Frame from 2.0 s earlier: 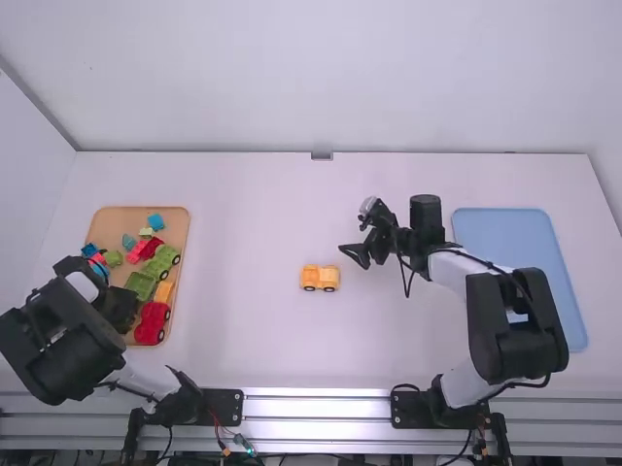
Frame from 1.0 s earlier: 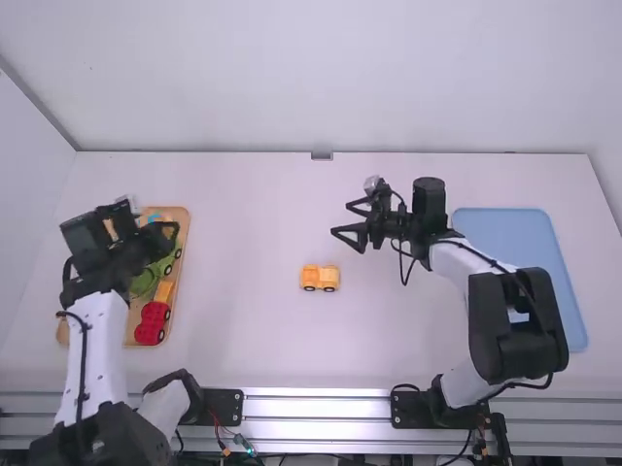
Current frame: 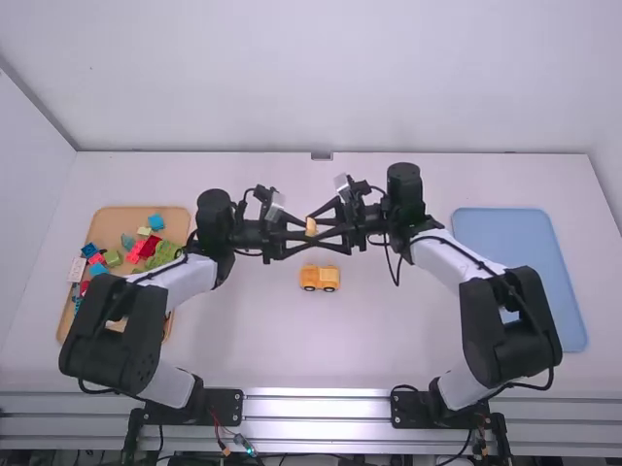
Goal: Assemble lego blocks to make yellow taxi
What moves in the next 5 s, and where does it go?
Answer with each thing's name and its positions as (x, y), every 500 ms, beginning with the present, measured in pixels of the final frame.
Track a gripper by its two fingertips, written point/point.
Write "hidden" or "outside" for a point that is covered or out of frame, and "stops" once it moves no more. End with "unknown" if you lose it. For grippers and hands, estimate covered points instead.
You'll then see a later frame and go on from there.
flat yellow brick: (311, 229) (310, 230) (318, 223) (313, 225) (300, 232) hidden (279, 276) stops
robot's left gripper: (316, 231)/(316, 241) (316, 233)/(316, 242) (307, 226)/(318, 249) (250, 218)/(281, 230) (169, 226)/(215, 227) (142, 253)/(191, 247) (142, 254)/(192, 248) (142, 254)/(192, 248) (160, 247)/(210, 251) (239, 242)/(266, 275) (280, 255)/(285, 289)
robot's right gripper: (310, 241)/(307, 221) (306, 233)/(304, 224) (305, 224)/(307, 216) (319, 220)/(327, 214) (278, 247)/(283, 238) (272, 277)/(275, 267) (272, 278)/(274, 268) (269, 290)/(276, 256) (272, 251)/(284, 217) (315, 245)/(332, 213) (341, 258)/(361, 228)

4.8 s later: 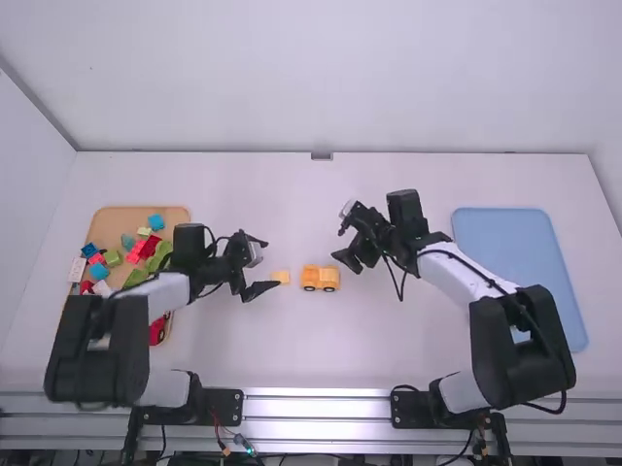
flat yellow brick: (280, 278) (280, 278) (280, 278) (280, 277) (281, 275) (288, 273) (298, 272) (305, 274) (308, 275) stops
robot's left gripper: (269, 245)/(280, 282) (281, 260)/(285, 289) (279, 266)/(283, 286) (280, 270)/(283, 282) (280, 270)/(283, 281) (289, 268)/(290, 279) (302, 266)/(303, 277) (304, 267)/(304, 278) (308, 269)/(308, 280) (312, 271)/(311, 283) (314, 268)/(313, 289)
robot's right gripper: (334, 254)/(353, 223) (343, 259)/(362, 229) (343, 259)/(361, 228) (343, 259)/(361, 228) (339, 269)/(353, 235) (323, 294)/(331, 259) (317, 290)/(324, 256) (318, 294)/(321, 266) (319, 291)/(320, 270) stops

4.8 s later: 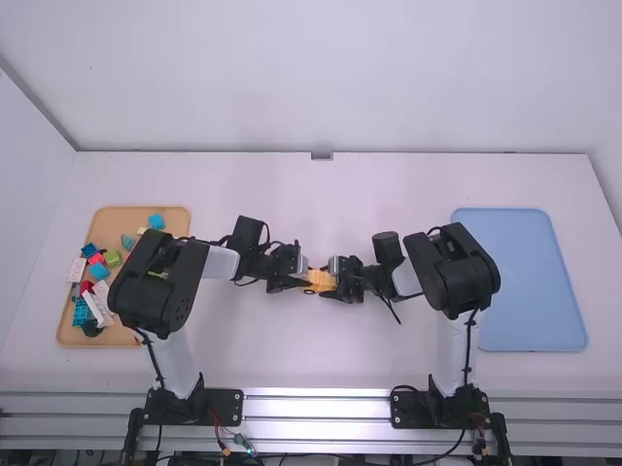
robot's left gripper: (312, 271)/(311, 284) (312, 268)/(311, 292) (314, 269)/(314, 269) (315, 279)/(315, 279) (315, 278)/(315, 278) (308, 212)/(312, 251) (254, 193)/(287, 214) (183, 216)/(224, 209) (139, 264)/(178, 247) (159, 281)/(185, 273) (154, 291)/(180, 283)
robot's right gripper: (320, 293)/(321, 272) (319, 294)/(319, 273) (319, 294)/(319, 273) (320, 294)/(320, 273) (320, 293)/(320, 272) (320, 296)/(320, 269) (330, 301)/(336, 267) (355, 268)/(371, 233) (354, 243)/(376, 209) (351, 238)/(374, 204) (350, 235)/(374, 201)

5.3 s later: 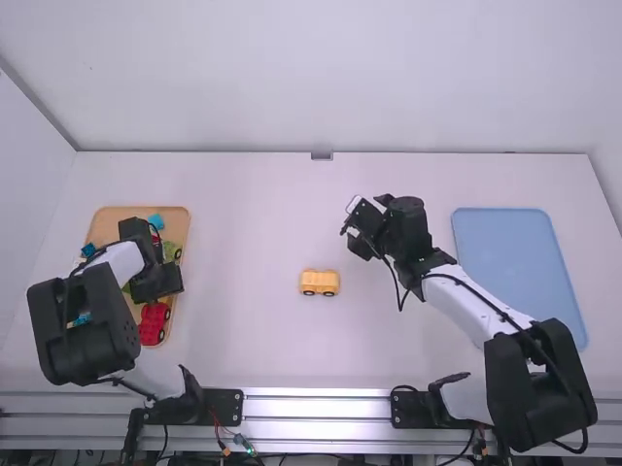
orange-yellow brick: (163, 292) hidden (161, 292) (161, 292) (160, 292) (160, 292) (160, 292) (160, 293) (160, 294) (185, 281) (250, 268)
robot's left gripper: (152, 296)/(178, 289) (151, 298)/(177, 291) (154, 297)/(176, 291) (152, 298)/(178, 291) (152, 296)/(175, 289) (152, 298)/(171, 293) (152, 292)/(170, 287) (157, 290)/(171, 286) (158, 290)/(169, 287) (178, 265)/(188, 265) (254, 259)/(259, 269)

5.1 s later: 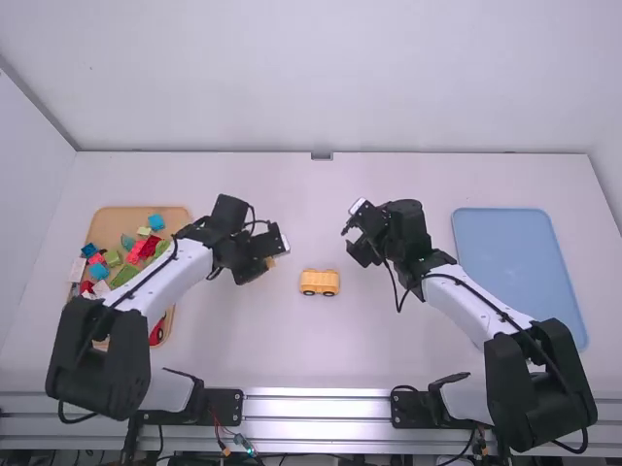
orange-yellow brick: (263, 265) (273, 281) stops
robot's left gripper: (262, 258)/(266, 268) (274, 272)/(274, 283) (280, 272)/(279, 283) (282, 272)/(281, 283) (287, 265)/(282, 301) (272, 261)/(270, 298) (273, 264)/(272, 301) (277, 263)/(275, 300) (276, 268)/(275, 293) (277, 276)/(276, 292) (277, 278)/(276, 289)
robot's right gripper: (348, 240)/(375, 210) (344, 242)/(369, 212) (343, 243)/(369, 212) (344, 245)/(370, 214) (344, 247)/(370, 216) (341, 249)/(366, 218) (327, 259)/(348, 225) (331, 276)/(342, 239) (329, 282)/(336, 246) (327, 278)/(335, 242) (327, 275)/(334, 239)

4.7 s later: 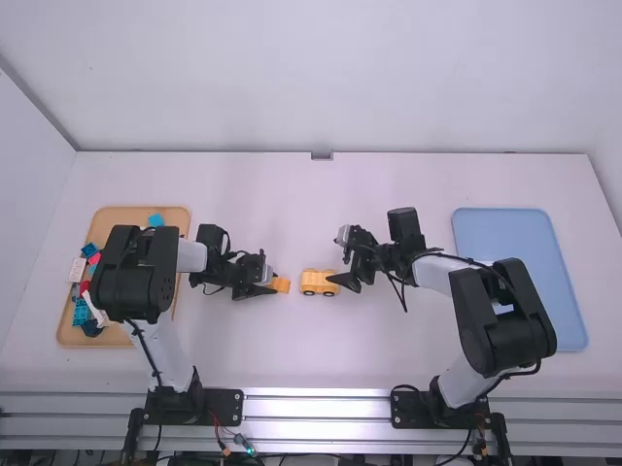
orange-yellow brick: (278, 284) (278, 278) (280, 268) (291, 264) (304, 270) (309, 273) (315, 276) (317, 278) stops
robot's left gripper: (277, 277)/(276, 291) (277, 276)/(277, 287) (280, 269)/(280, 280) (290, 259)/(290, 270) (300, 266)/(300, 277) (303, 262)/(303, 273) (316, 274)/(315, 285) (316, 272)/(317, 282) (319, 274)/(318, 285) stops
robot's right gripper: (327, 277)/(335, 242) (327, 277)/(335, 242) (327, 281)/(333, 245) (321, 295)/(324, 259) (320, 297)/(325, 263) (321, 293)/(323, 270) stops

